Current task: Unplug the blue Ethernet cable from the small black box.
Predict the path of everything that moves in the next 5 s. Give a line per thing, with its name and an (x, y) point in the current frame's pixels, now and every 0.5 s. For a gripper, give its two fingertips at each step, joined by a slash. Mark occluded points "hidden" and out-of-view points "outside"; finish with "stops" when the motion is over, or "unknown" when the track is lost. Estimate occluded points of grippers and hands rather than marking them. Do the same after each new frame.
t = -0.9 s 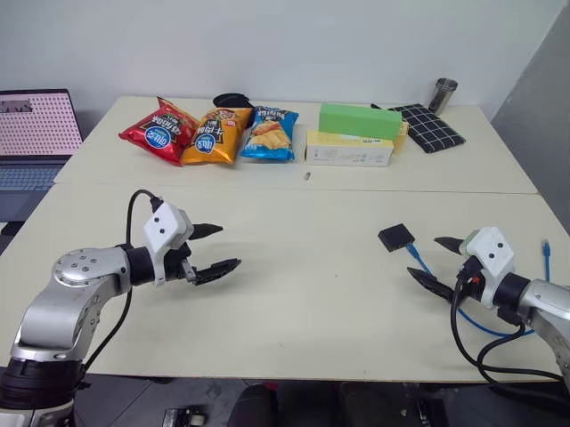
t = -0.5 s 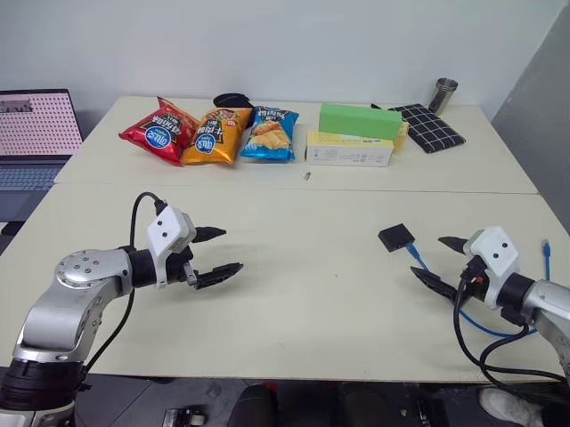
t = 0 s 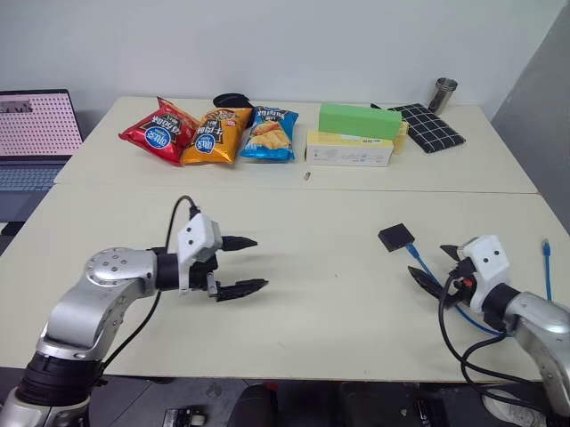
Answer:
small black box: (396, 238) (396, 238) (395, 239) (322, 242) (304, 248) (298, 251) (297, 256) (300, 262) (301, 267) (301, 271) (303, 276)
blue Ethernet cable: (487, 295) (487, 295) (487, 295) (447, 254) (432, 252) (428, 252) (427, 258) (430, 263) (432, 266) (433, 269) (433, 273)
left gripper: (258, 243)/(268, 282) (281, 251)/(286, 293) (286, 254)/(291, 296) (292, 246)/(302, 274) (300, 241)/(303, 261) (301, 247)/(302, 256) (301, 253)/(301, 261) (303, 259)/(302, 270) (303, 263)/(301, 275) (303, 267)/(301, 280) (305, 270)/(303, 284)
right gripper: (440, 246)/(407, 266) (425, 251)/(398, 261) (415, 251)/(409, 254) (346, 229)/(344, 237) (328, 231)/(327, 239) (323, 233)/(321, 241) (327, 232)/(326, 260) (322, 243)/(319, 271) (317, 254)/(315, 271) (318, 262)/(317, 269) (321, 264)/(320, 274)

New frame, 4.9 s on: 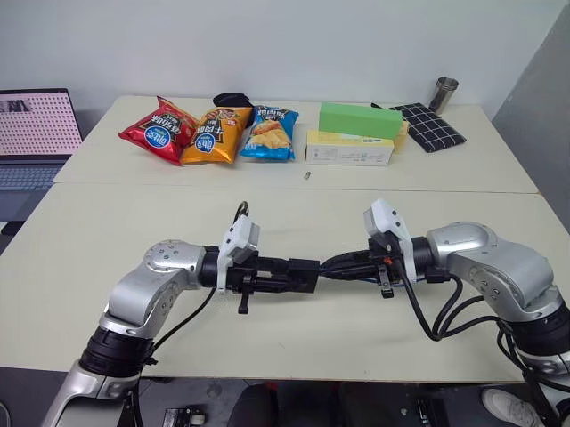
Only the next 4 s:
small black box: (303, 276) (302, 275) (302, 275) (302, 275) (292, 268) (282, 261) (245, 224) (221, 206) (220, 207)
blue Ethernet cable: (433, 274) (433, 271) (433, 271) (434, 270) (447, 260) (460, 249) stops
left gripper: (305, 270)/(303, 284) (305, 270)/(303, 284) (305, 269)/(303, 283) (305, 269)/(303, 283) (296, 262)/(295, 275) (287, 255)/(287, 267) (244, 219)/(252, 228) (214, 209)/(234, 217) (206, 219)/(233, 230)
right gripper: (320, 266)/(319, 273) (325, 256)/(323, 276) (323, 262)/(321, 276) (322, 267)/(320, 277) (345, 238)/(342, 245) (368, 209)/(365, 214) (349, 201)/(338, 223) (334, 198)/(318, 232) (334, 201)/(317, 234)

